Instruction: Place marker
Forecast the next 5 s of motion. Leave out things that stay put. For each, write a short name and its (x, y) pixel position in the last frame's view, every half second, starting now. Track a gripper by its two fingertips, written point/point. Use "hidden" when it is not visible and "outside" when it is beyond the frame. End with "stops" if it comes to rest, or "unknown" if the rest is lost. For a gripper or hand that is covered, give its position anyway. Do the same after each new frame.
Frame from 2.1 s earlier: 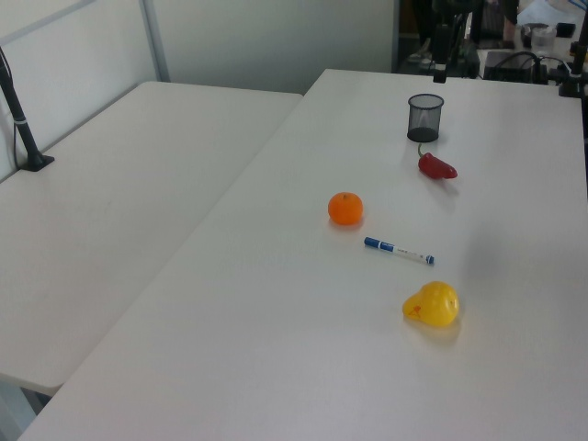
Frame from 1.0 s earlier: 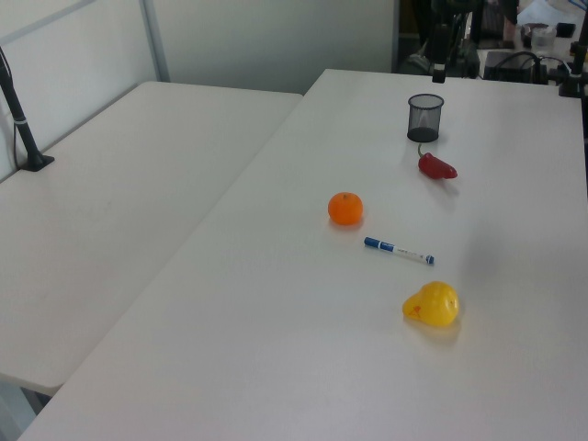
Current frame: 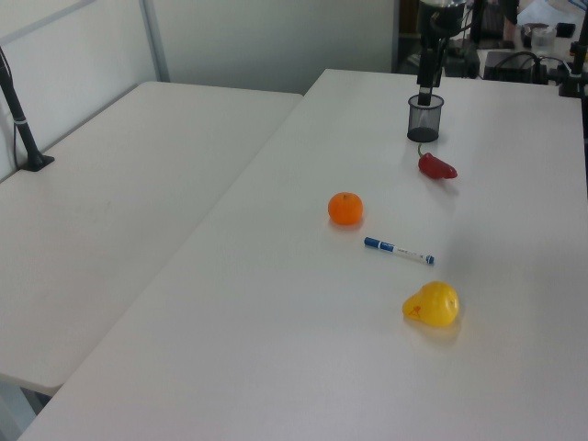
blue and white marker: (399, 251) (399, 251) (399, 251) (399, 251) (399, 251) (399, 250) (401, 247) (401, 241) (404, 191) (419, 133) (430, 93)
black robot gripper: (424, 104)/(434, 86) (405, 138)/(417, 119) (395, 182)/(408, 160) (385, 223)/(398, 199) (385, 246)/(394, 226) (387, 252)/(394, 236) (390, 251)/(392, 242) (391, 245)/(393, 236) (394, 194)/(396, 186) (408, 135)/(410, 128) (420, 94)/(422, 88)

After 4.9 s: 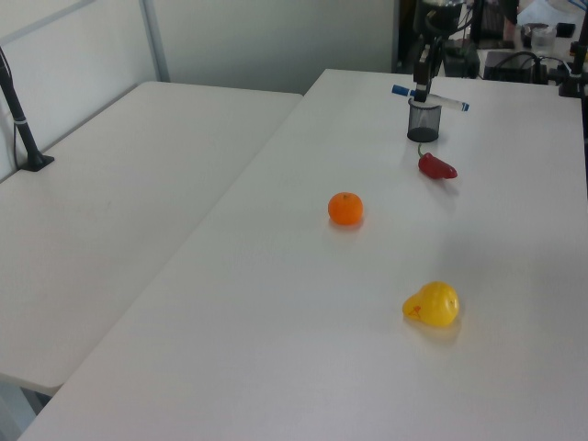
blue and white marker: (430, 98) (429, 67) (417, 43) (411, 42) (414, 56) (416, 72) (419, 85) (421, 91) (423, 106) (423, 111) (424, 111)
black robot gripper: (420, 100)/(422, 94) (419, 66)/(422, 61) (408, 39)/(411, 35) (404, 39)/(407, 34) (406, 52)/(410, 47) (409, 67)/(412, 63) (413, 82)/(415, 77) (414, 88)/(417, 83) (412, 90)/(418, 83) (408, 92)/(418, 80) (409, 85)/(418, 74)

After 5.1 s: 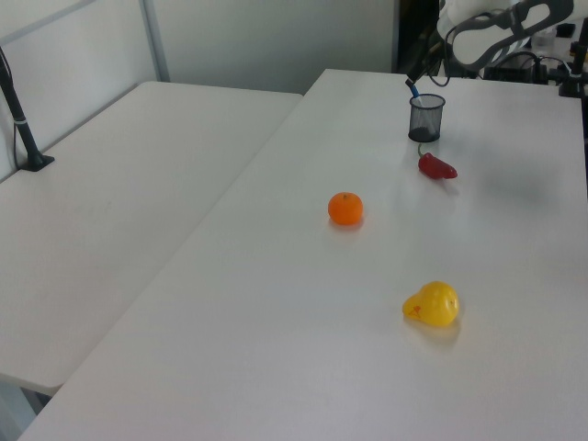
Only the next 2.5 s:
black robot gripper: (409, 84)/(418, 73) (442, 49)/(452, 40) (456, 19)/(469, 12) (443, 9)/(466, 15) (440, 29)/(456, 41) (441, 51)/(451, 53)

